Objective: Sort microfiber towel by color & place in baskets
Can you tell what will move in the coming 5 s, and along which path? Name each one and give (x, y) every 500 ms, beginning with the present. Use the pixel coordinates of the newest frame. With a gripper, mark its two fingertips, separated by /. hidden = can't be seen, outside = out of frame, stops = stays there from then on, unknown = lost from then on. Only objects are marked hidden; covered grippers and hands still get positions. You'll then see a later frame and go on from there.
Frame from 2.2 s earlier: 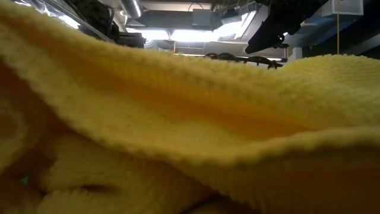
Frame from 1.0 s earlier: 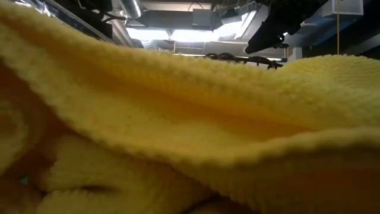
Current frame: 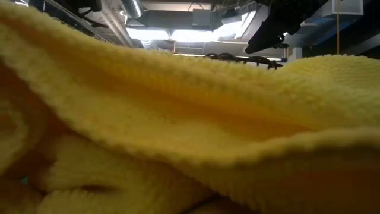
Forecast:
yellow microfiber towel: hidden hidden hidden hidden hidden hidden hidden hidden (142, 21) (173, 15) (206, 17)
robot's left gripper: (48, 77)/(49, 72) (49, 83)/(52, 81) (42, 104)/(45, 102) (53, 100)/(59, 96) (59, 99)/(66, 94) (61, 98)/(67, 93) (60, 100)/(63, 96) (72, 93)/(72, 92) (134, 16)/(134, 16) outside outside
robot's right gripper: (247, 49)/(244, 55) (247, 49)/(244, 55) (248, 50)/(245, 56) (248, 50)/(245, 57) (248, 51)/(245, 57) (248, 51)/(245, 57) (248, 51)/(245, 57) (248, 50)/(245, 56) (225, 7)/(223, 16) outside outside

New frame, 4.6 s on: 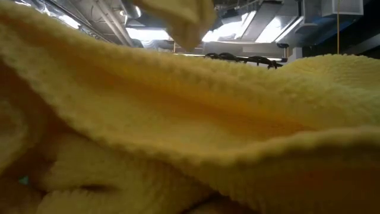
yellow microfiber towel: (180, 13) (213, 18) (211, 19) (222, 21) (259, 43) hidden hidden hidden hidden hidden hidden
robot's left gripper: outside outside outside outside (204, 3)/outside (202, 6)/outside (198, 9)/outside (119, 57)/(118, 48) (100, 75)/(99, 71) (88, 95)/(89, 93) (93, 108)/(94, 106)
robot's right gripper: outside outside outside outside (250, 24)/(250, 24) (272, 67)/(272, 67) (281, 84)/(281, 84) (279, 86)/(284, 82) stops

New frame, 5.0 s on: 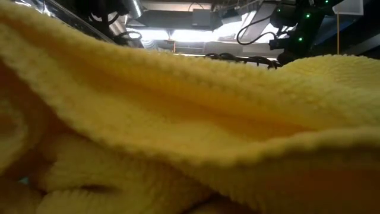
green microfiber towel: hidden hidden hidden (129, 59) (149, 44) (171, 36) (176, 38) (175, 39) (181, 38) (195, 33) (248, 28)
robot's left gripper: (93, 108)/(94, 106) (95, 116)/(97, 114) (96, 111)/(96, 111) (124, 56)/(124, 56) (152, 10)/(152, 10) (172, 4)/(172, 4) (179, 8)/(179, 8) (179, 8)/(179, 8) (178, 10)/(179, 8) (172, 21)/(174, 16) (171, 23)/(173, 19)
robot's right gripper: (277, 87)/(283, 83) (277, 87)/(282, 84) (275, 85)/(280, 83) (254, 54)/(256, 64) (239, 27)/(237, 41) outside/(208, 9) (192, 20)/(189, 34) (181, 27)/(180, 36) (184, 28)/(184, 28) outside outside

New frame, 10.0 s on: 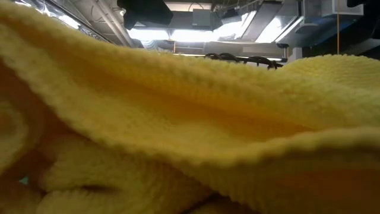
orange microfiber towel: hidden hidden hidden hidden hidden (340, 43) (304, 27) (272, 28) (218, 30) (222, 47) (226, 53)
robot's left gripper: (171, 23)/(172, 18) (171, 23)/(172, 18) (171, 23)/(172, 18) (171, 23)/(172, 18) (171, 23)/(172, 18) (171, 23)/(172, 18) (171, 23)/(172, 18) (171, 23)/(172, 18) (171, 23)/(172, 18) (171, 23)/(172, 18) (157, 25)/(157, 19)
robot's right gripper: outside (371, 56)/(362, 64) (363, 74)/(352, 79) (355, 96)/(345, 96) (364, 100)/(353, 99) (352, 71)/(351, 71) outside outside outside (210, 9)/(210, 9) (211, 75)/(211, 75)

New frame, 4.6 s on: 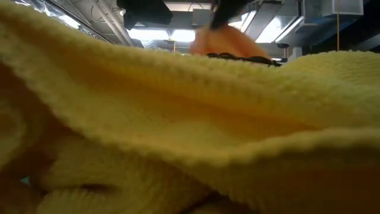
red microfiber towel: hidden hidden hidden hidden hidden hidden hidden hidden (121, 29) (91, 22) (58, 18)
robot's left gripper: (170, 23)/(172, 18) (150, 31)/(149, 24) (116, 63)/(117, 53) (91, 93)/(92, 87) (83, 117)/(84, 116) (81, 134)/(81, 135) (83, 129)/(83, 129) (113, 76)/(113, 76) outside outside outside
robot's right gripper: (211, 30)/(211, 30) (212, 78)/(211, 78) (213, 78)/(210, 78) (215, 50)/(210, 53) (211, 5)/(207, 12) outside outside outside outside outside outside/(255, 13)

